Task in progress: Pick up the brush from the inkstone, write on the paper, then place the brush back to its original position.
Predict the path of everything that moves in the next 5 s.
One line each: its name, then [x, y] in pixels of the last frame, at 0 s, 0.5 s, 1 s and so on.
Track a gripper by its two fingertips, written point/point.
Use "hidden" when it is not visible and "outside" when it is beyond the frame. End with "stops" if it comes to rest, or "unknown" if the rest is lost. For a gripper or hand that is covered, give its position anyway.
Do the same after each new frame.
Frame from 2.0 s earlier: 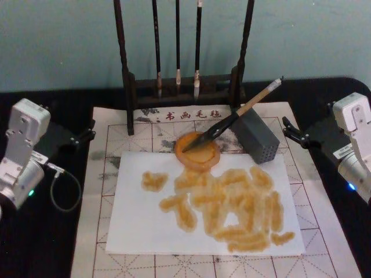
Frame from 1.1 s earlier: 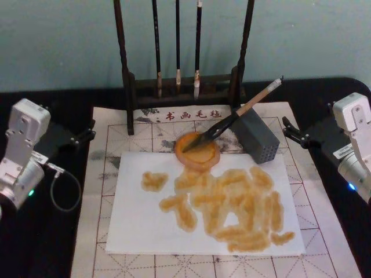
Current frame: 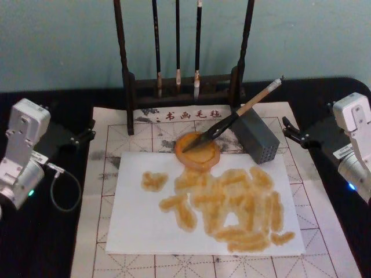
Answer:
robot's right gripper: [285, 118]/[319, 99] [285, 118]/[319, 99] [285, 118]/[319, 99] [284, 117]/[317, 102] [270, 111]/[298, 109] [263, 98]/[284, 108] [257, 90]/[275, 104] [252, 82]/[269, 97] [251, 80]/[269, 95] stops

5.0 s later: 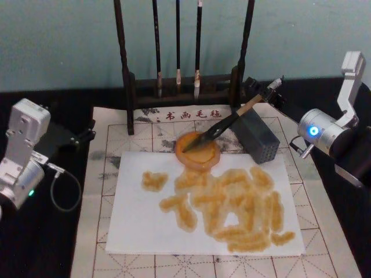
large calligraphy brush: [231, 118] [231, 118] [231, 118] [231, 118] [231, 117] [231, 116] [232, 113] [233, 110] [234, 106] [236, 103] [239, 99]
robot's right gripper: [249, 80]/[267, 94] [244, 80]/[261, 94] [244, 79]/[261, 95] [245, 80]/[261, 97] [246, 81]/[259, 95] [250, 85]/[256, 92] [252, 87]/[255, 90] [252, 83]/[255, 86] [252, 74]/[256, 78] [252, 71]/[256, 74] [257, 65]/[261, 67]

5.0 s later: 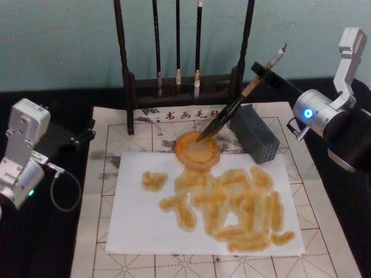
large calligraphy brush: [239, 99] [243, 93] [239, 85] [219, 91] [196, 104] [177, 123] [170, 137] [169, 143] [168, 150] [167, 153] [165, 157]
robot's right gripper: [257, 65]/[261, 67] [260, 58]/[265, 60] [255, 47]/[260, 48] [235, 50]/[239, 51] [200, 63]/[204, 61] [176, 83]/[180, 79] [169, 100]/[172, 96] [166, 108]/[169, 103] [164, 118]/[168, 112] [161, 120]/[164, 114] [159, 126]/[163, 120]

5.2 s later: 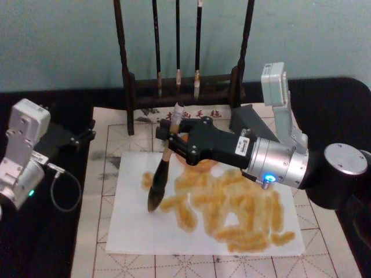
large calligraphy brush: [165, 159] [166, 169] [170, 161] [177, 140] [183, 120] [202, 108] [228, 100] [239, 103] [238, 107] [236, 110] [234, 112]
robot's right gripper: [159, 128]/[162, 122] [158, 139]/[161, 133] [158, 145]/[161, 139] [163, 129]/[166, 124] [179, 89]/[183, 86] [215, 61]/[219, 62] [247, 64]/[251, 67] [264, 74]/[268, 78] [261, 78]/[265, 82] [259, 82]/[262, 85] [258, 84]/[261, 88]

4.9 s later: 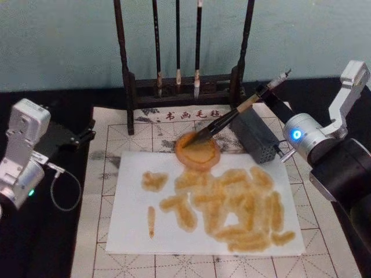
large calligraphy brush: [234, 112] [234, 113] [234, 115] [235, 117] [236, 119] stops
robot's right gripper: [258, 84]/[261, 88] [258, 85]/[262, 89] [258, 85]/[262, 90] [253, 80]/[265, 93] [251, 77]/[269, 97] [252, 79]/[270, 99] [256, 85]/[274, 105] [261, 95]/[279, 115] [246, 110]/[274, 117] [240, 128]/[274, 119] [240, 133]/[275, 120]

